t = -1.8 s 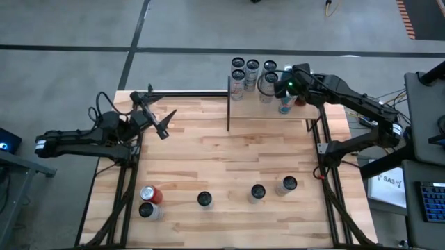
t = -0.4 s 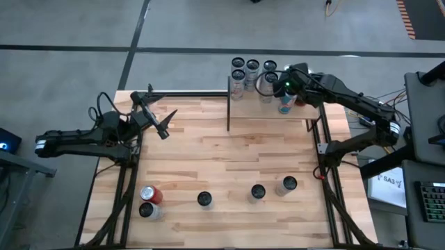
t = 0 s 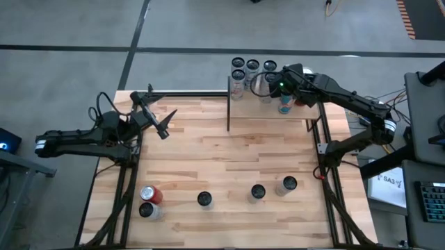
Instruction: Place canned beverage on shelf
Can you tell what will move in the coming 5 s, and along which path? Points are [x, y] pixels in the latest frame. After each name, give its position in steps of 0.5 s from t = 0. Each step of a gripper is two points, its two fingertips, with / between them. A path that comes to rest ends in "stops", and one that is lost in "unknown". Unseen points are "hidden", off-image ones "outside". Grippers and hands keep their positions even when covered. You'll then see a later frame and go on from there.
robot's right gripper: [288, 81]/[288, 81] [287, 78]/[287, 78] [288, 78]/[288, 78] [284, 80]/[284, 80] [289, 76]/[289, 76] [285, 81]/[285, 81] [286, 79]/[287, 79] [277, 88]/[277, 88] [296, 92]/[297, 92] [288, 94]/[289, 94] [291, 84]/[291, 84]

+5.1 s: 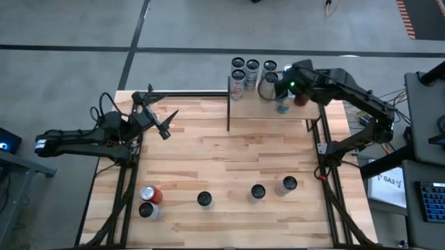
robot's left gripper: [169, 95]/[178, 109] [168, 95]/[178, 109] [168, 95]/[178, 109] [168, 95]/[178, 108] [168, 95]/[178, 108] [168, 95]/[178, 108] [168, 95]/[178, 108] [173, 96]/[182, 110] [191, 124]/[193, 139] [196, 162]/[191, 178] [197, 186]/[192, 202]
robot's right gripper: [292, 80]/[293, 80] [295, 61]/[296, 61] [289, 65]/[289, 65] [287, 65]/[287, 65] [288, 68]/[289, 68] [284, 68]/[284, 68] [286, 67]/[286, 67] [277, 80]/[277, 80] [268, 110]/[268, 110] [261, 174]/[261, 174] [256, 199]/[256, 199]

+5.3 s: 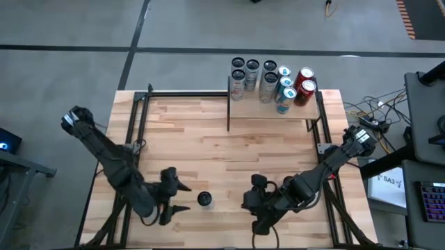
red soda can: hidden hidden [151, 194] hidden hidden hidden [156, 169] [160, 158] [165, 149] hidden hidden
robot's left gripper: [191, 191]/[190, 208] [150, 184]/[158, 196] [145, 182]/[155, 193] [143, 183]/[154, 193] [147, 184]/[157, 194] [150, 182]/[158, 194] [153, 180]/[158, 193] [166, 164]/[165, 178] [163, 152]/[160, 165] [171, 141]/[167, 153] [176, 129]/[174, 142]

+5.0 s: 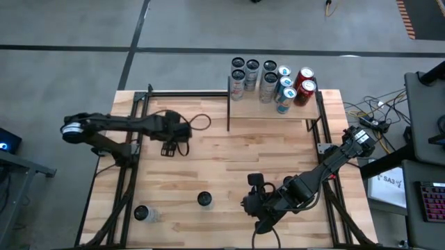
red soda can: hidden hidden [186, 126] [187, 126] [189, 127] [188, 127] [187, 128] [189, 122] [188, 142] [193, 155] [197, 160]
robot's left gripper: [176, 129]/[174, 142] [178, 124]/[176, 136] [182, 125]/[181, 137] [185, 125]/[184, 137] [186, 125]/[186, 137] [185, 122]/[186, 134] [184, 124]/[187, 136] [187, 117]/[192, 128] [190, 134]/[190, 150] [193, 149]/[191, 165] [191, 149]/[196, 166]
robot's right gripper: [242, 205]/[242, 204] [239, 198]/[239, 197] [239, 196]/[239, 196] [239, 196]/[239, 196] [239, 196]/[239, 196] [239, 196]/[239, 196] [239, 196]/[239, 196] [231, 189]/[231, 189] [211, 172]/[211, 171] [208, 170]/[208, 170] [223, 165]/[223, 165]

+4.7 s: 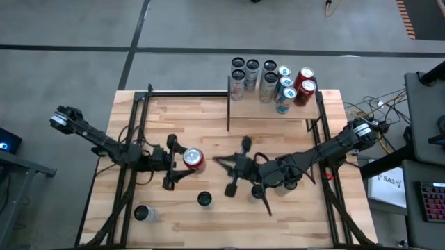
red soda can: [195, 160] [199, 159] [204, 158] [206, 156] [209, 154] [225, 151] [245, 161] [249, 174] [245, 174] [242, 170] [235, 159]
robot's left gripper: [196, 153]/[195, 170] [196, 151]/[202, 166] [201, 149]/[209, 164] [202, 149]/[210, 164] [203, 149]/[211, 165] [199, 144]/[208, 163] [213, 163]/[210, 184] [237, 165]/[235, 186] [245, 165]/[242, 186] [245, 161]/[244, 179] [230, 133]/[236, 149]
robot's right gripper: [213, 159]/[213, 159] [221, 169]/[221, 168] [212, 174]/[220, 155] [201, 170]/[210, 149] [199, 160]/[206, 144] [216, 152]/[223, 136] [243, 175]/[244, 158] [244, 184]/[243, 166] [242, 185]/[241, 167] [237, 179]/[236, 160] [238, 167]/[242, 142]

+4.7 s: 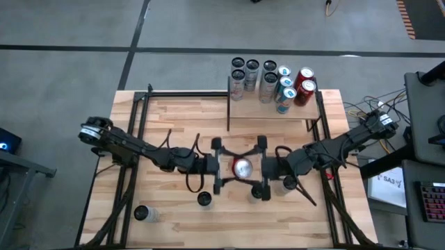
red soda can: [241, 167] [231, 154] [221, 141] [219, 139] [220, 140] [221, 138] [245, 133] [274, 127] [300, 120] [313, 121] [317, 122]
robot's left gripper: [243, 155]/[244, 173] [222, 131]/[229, 146] [218, 129]/[225, 144] [218, 130]/[225, 144] [220, 131]/[226, 147] [220, 132]/[227, 147] [219, 130]/[228, 151] [212, 128]/[220, 146] [200, 122]/[207, 141] [197, 127]/[201, 148] [195, 128]/[199, 148]
robot's right gripper: [237, 178]/[236, 157] [240, 158]/[247, 135] [221, 154]/[231, 133] [212, 144]/[223, 125] [212, 141]/[221, 127] [216, 141]/[224, 126] [218, 140]/[225, 125] [255, 135]/[261, 120] [292, 120]/[301, 107] [304, 119]/[314, 110] [306, 121]/[316, 113]

